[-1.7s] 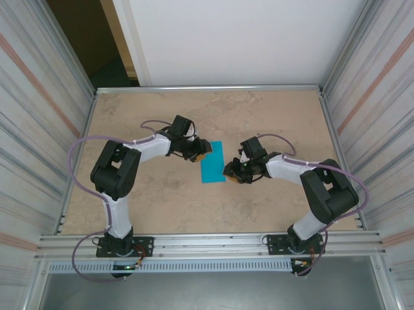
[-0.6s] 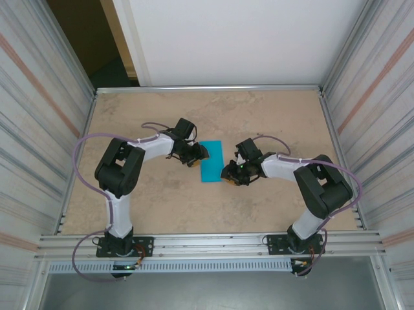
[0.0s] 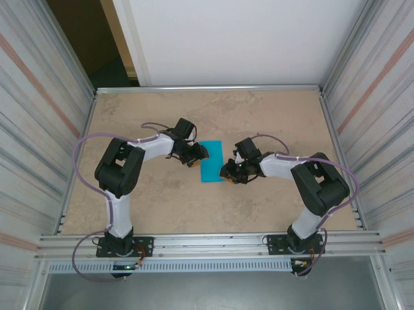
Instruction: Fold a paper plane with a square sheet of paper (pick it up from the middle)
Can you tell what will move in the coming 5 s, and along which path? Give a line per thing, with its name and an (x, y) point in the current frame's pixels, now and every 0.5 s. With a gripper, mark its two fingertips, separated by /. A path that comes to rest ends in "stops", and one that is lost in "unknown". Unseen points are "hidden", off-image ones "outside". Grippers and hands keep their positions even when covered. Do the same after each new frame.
robot's right gripper: (220, 176)/(224, 178) (220, 173)/(223, 174) (224, 175)/(224, 175) (226, 177)/(226, 177) (216, 169)/(216, 169) (215, 168)/(215, 168) (213, 166)/(213, 166) stops

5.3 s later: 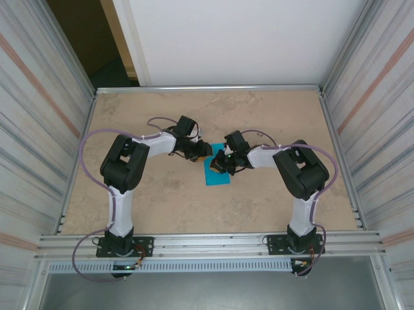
robot's left gripper: (206, 158)/(212, 156) (206, 158)/(212, 155) (206, 158)/(212, 155) (206, 158)/(211, 156) (200, 154)/(207, 152) (188, 150)/(194, 147) (205, 164)/(207, 163) stops

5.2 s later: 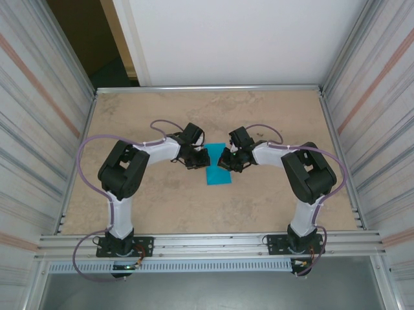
robot's left gripper: (207, 166)/(209, 165) (207, 165)/(210, 164) (213, 168)/(216, 167) (213, 175)/(216, 175) (213, 177)/(215, 176) (211, 178)/(214, 177) stops

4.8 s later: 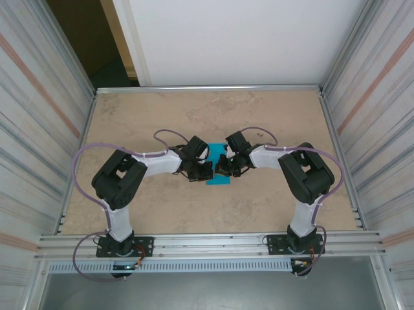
robot's right gripper: (216, 172)/(216, 172) (217, 172)/(217, 172) (216, 172)/(216, 172) (216, 172)/(216, 172) (216, 172)/(216, 172) (213, 171)/(213, 171) (218, 167)/(218, 167) (232, 155)/(232, 155) (213, 172)/(213, 172) (227, 161)/(227, 161) (227, 154)/(230, 156)

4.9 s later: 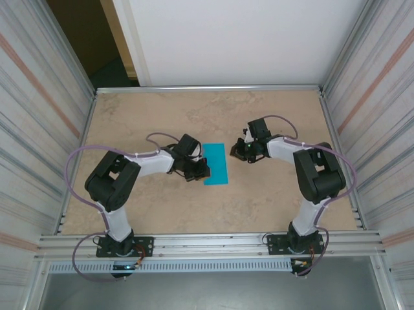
blue folded paper: (215, 163) (215, 163) (214, 163) (214, 163) (214, 163) (214, 163) (214, 159) (213, 148) (209, 134) (207, 125) (209, 123)
robot's left gripper: (209, 176)/(210, 176) (208, 166)/(210, 165) (205, 168)/(207, 167) (205, 168)/(207, 167) (205, 168)/(207, 167) (205, 168)/(207, 167) (197, 166)/(201, 164) (183, 147)/(193, 139) (198, 139)/(205, 130) (205, 137)/(208, 129) (205, 134)/(207, 130)
robot's right gripper: (231, 154)/(231, 154) (223, 161)/(230, 166) (220, 163)/(225, 167) (218, 165)/(221, 167) (218, 166)/(221, 168) (218, 165)/(219, 166) (217, 164)/(217, 164) (218, 134)/(218, 134) (215, 123)/(215, 123) stops

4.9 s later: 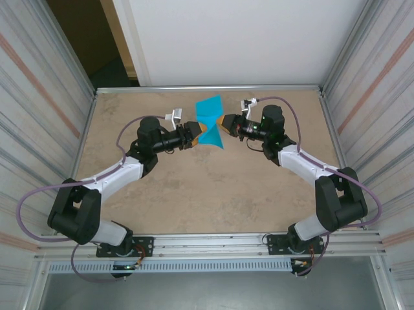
blue folded paper: (209, 123) (211, 123) (191, 126) (183, 135) (190, 152) (191, 153) (192, 154) (198, 157) (206, 160) (210, 162) (211, 162)
robot's left gripper: (205, 134)/(207, 130) (205, 133)/(206, 132) (196, 140)/(196, 140) (180, 142)/(181, 142) (191, 157)/(195, 158) (193, 155)/(205, 153) (162, 160)/(177, 149) (163, 159)/(177, 148) (170, 163)/(185, 153) (183, 169)/(198, 160) (192, 171)/(200, 166)
robot's right gripper: (217, 121)/(217, 121) (220, 121)/(222, 125) (238, 125)/(243, 130) (245, 130)/(250, 135) (260, 133)/(266, 140) (246, 142)/(253, 147) (198, 154)/(202, 156) (196, 162)/(201, 164) (213, 169)/(217, 170) (214, 159)/(218, 161) (215, 162)/(219, 164)

